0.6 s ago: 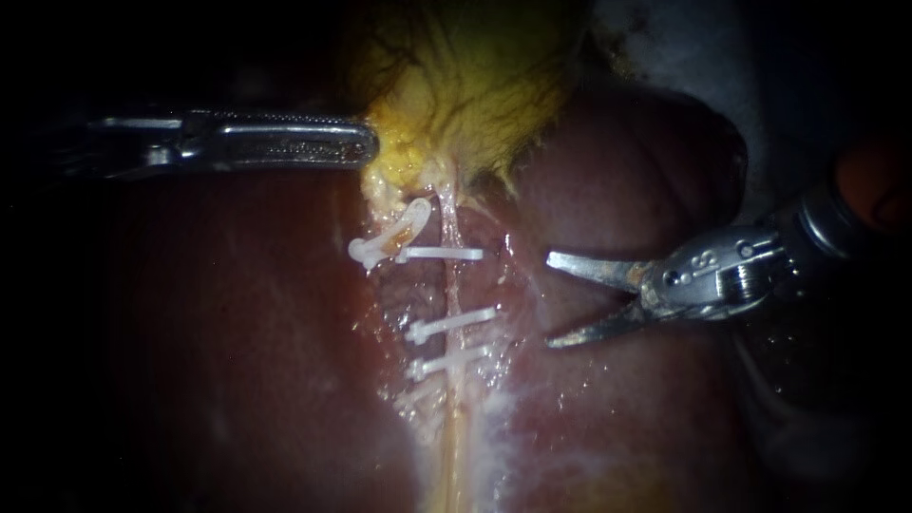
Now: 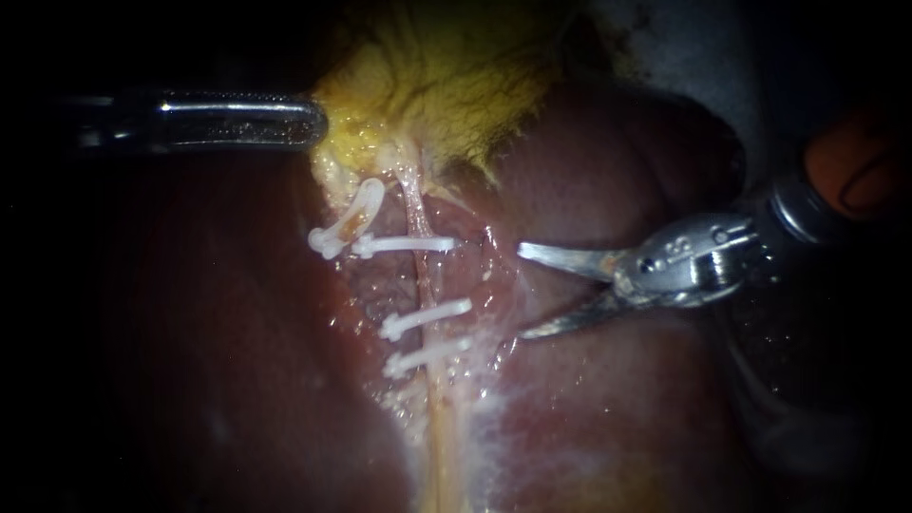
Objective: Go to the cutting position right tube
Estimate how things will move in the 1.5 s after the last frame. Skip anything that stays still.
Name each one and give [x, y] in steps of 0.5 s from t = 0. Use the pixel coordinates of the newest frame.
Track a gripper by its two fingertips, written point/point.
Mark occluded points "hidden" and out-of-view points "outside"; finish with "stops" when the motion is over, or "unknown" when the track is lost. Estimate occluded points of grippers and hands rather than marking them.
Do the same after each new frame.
right gripper: [519, 249]/[520, 336] [473, 252]/[477, 321] [438, 262]/[430, 314] [418, 268]/[402, 311]

